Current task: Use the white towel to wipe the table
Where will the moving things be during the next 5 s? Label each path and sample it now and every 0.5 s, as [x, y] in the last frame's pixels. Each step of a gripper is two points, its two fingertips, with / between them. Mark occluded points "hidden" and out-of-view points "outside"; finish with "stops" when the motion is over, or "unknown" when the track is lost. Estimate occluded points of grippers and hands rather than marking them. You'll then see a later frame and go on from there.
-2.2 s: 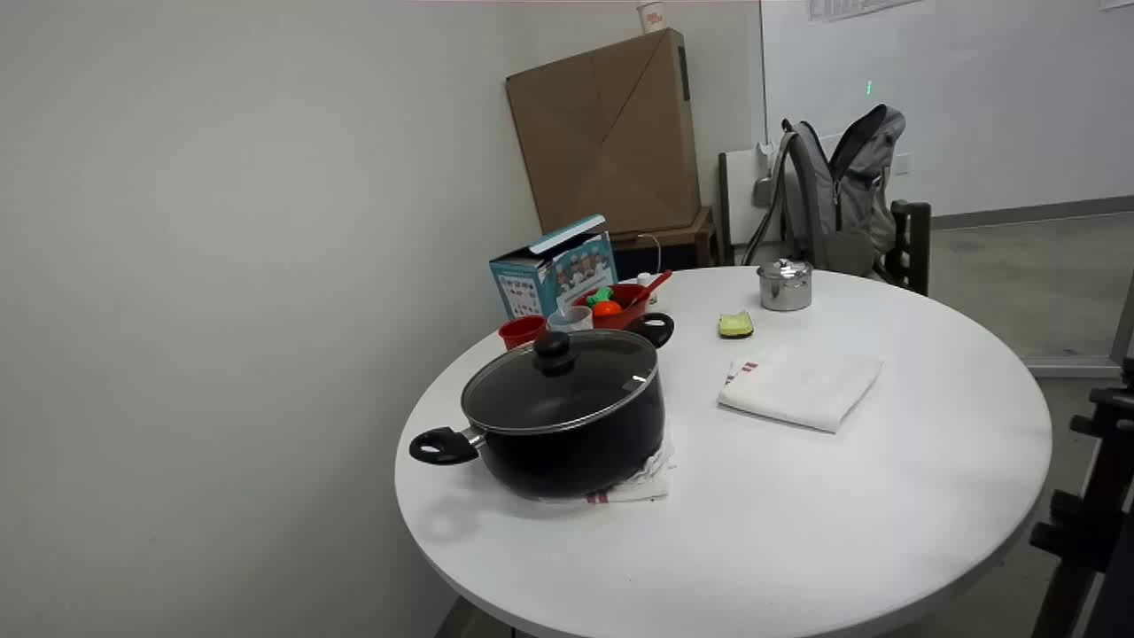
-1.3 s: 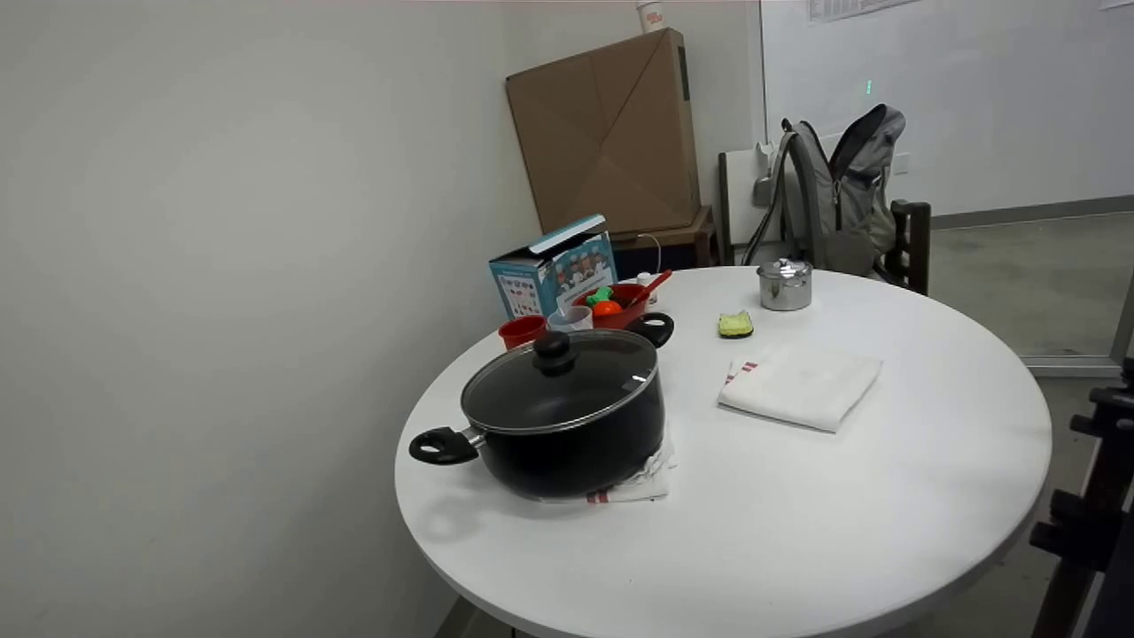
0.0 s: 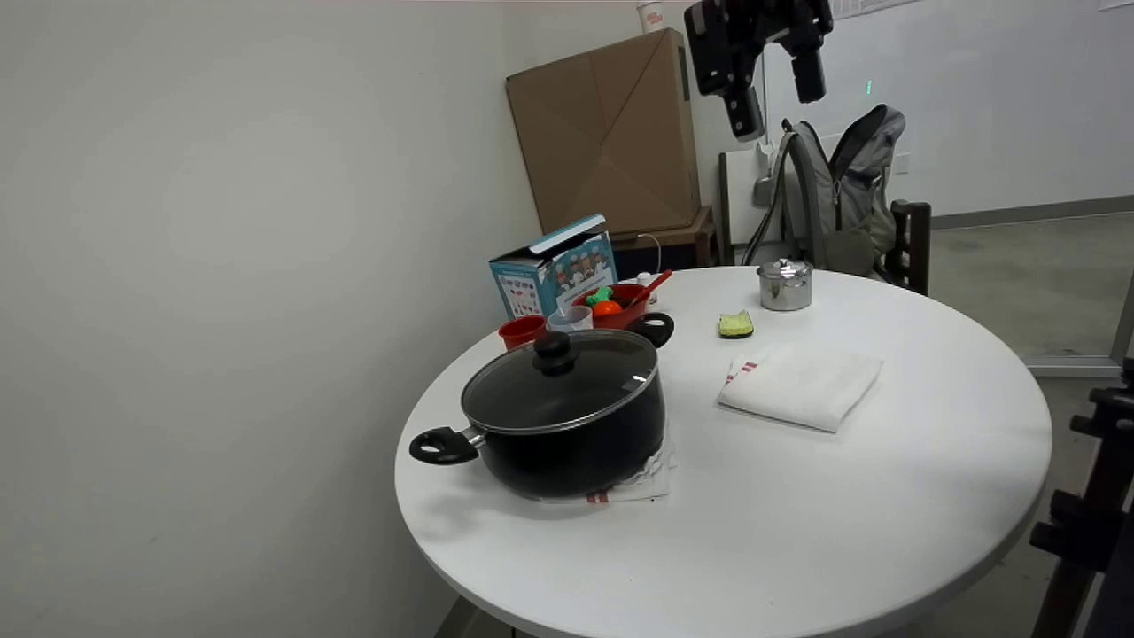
folded white towel: [799, 386] [799, 386] [799, 386] [799, 386] [799, 386] [799, 386] [799, 386] [799, 386] [799, 386] [778, 396] [728, 434]
gripper: [807, 102]/[750, 139] [809, 135]/[754, 159] [822, 205]/[774, 227] [770, 244]/[732, 266] [725, 308]/[693, 333] [731, 333]/[704, 361] [778, 335]/[757, 366] [806, 349]/[788, 383] [806, 372]/[796, 392] [777, 389]/[776, 391] [721, 431]/[720, 434]

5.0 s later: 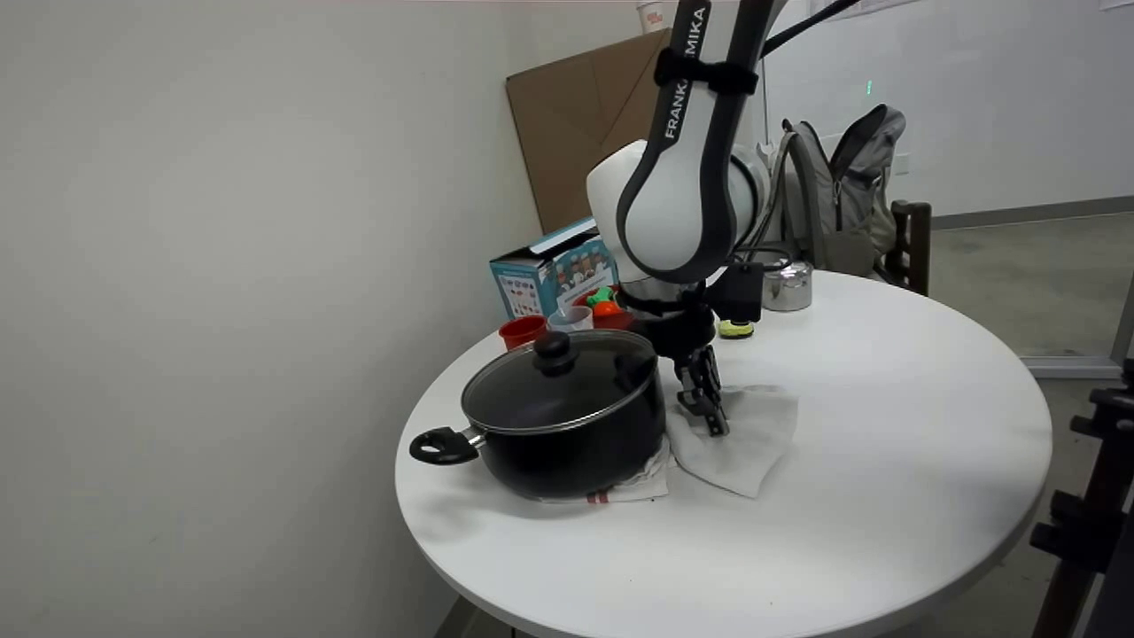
folded white towel: [728, 434] [749, 391] [785, 328] [757, 361] [729, 388] [767, 378] [856, 363] [924, 348] [927, 324] [835, 365] [773, 421]
gripper: [721, 431]/[720, 434] [750, 375]/[749, 377] [788, 317]/[786, 319] [761, 358]/[760, 360] [718, 396]/[716, 398] [763, 370]/[761, 372] [853, 360]/[851, 362] [927, 345]/[925, 347] [932, 304]/[929, 306] [836, 348]/[834, 349] [740, 423]/[739, 425]

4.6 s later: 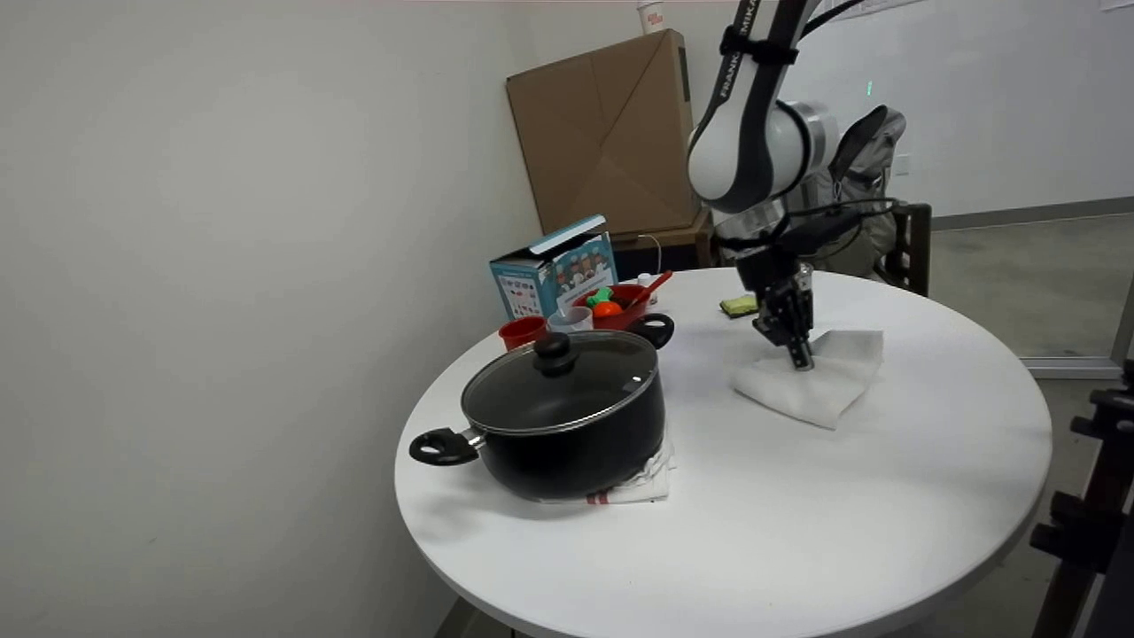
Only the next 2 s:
folded white towel: [813, 376] [763, 433] [728, 461] [774, 367] [827, 339]
black pot with glass lid: [562, 411] [548, 415] [539, 418] stops
white cloth with red stripes: [599, 468] [585, 474] [574, 478] stops
gripper: [812, 365]/[810, 367] [732, 435]/[731, 437] [723, 451]/[722, 454] [770, 356]/[769, 358] [828, 332]/[826, 334]

